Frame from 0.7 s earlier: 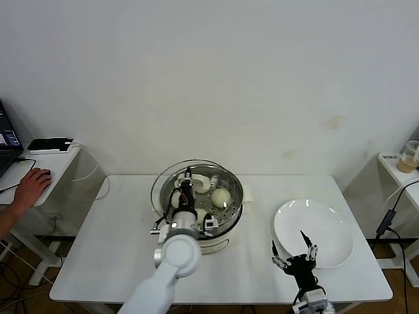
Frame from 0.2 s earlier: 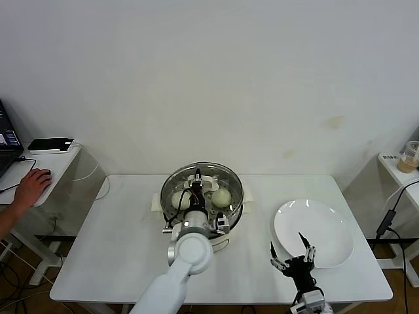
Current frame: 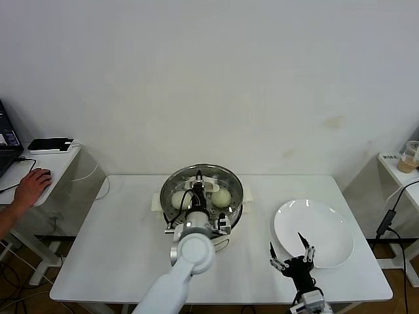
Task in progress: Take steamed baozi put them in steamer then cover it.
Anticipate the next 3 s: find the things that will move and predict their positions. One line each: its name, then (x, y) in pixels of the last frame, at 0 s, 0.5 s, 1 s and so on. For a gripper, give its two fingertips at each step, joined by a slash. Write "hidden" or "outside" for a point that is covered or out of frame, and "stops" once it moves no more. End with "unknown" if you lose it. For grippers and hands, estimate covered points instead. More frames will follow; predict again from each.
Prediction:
robot's left gripper: (201, 158)/(201, 160) (201, 159)/(201, 161) (201, 157)/(202, 163) (198, 155)/(202, 173) (181, 160)/(193, 180) (137, 185)/(168, 195) (105, 212)/(138, 215)
robot's right gripper: (302, 224)/(274, 232) (301, 224)/(273, 233) (299, 224)/(272, 234) (300, 226)/(273, 235) (304, 228)/(276, 238) (308, 228)/(280, 237) (311, 232)/(282, 240)

